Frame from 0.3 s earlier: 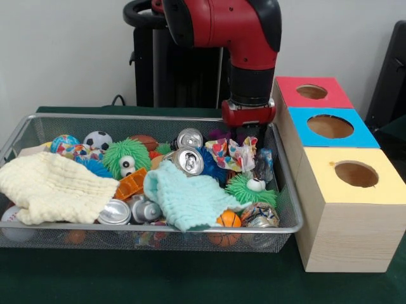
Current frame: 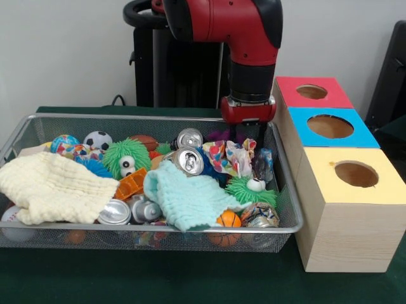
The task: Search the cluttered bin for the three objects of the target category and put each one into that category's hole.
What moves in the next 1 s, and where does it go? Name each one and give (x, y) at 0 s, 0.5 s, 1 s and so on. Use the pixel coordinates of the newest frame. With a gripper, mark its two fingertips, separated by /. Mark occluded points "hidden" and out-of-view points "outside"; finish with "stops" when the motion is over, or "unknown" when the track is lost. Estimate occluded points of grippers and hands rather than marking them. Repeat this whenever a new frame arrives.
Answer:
gripper: (254, 150)/(235, 152) (247, 146)/(228, 148) (246, 144)/(227, 145)

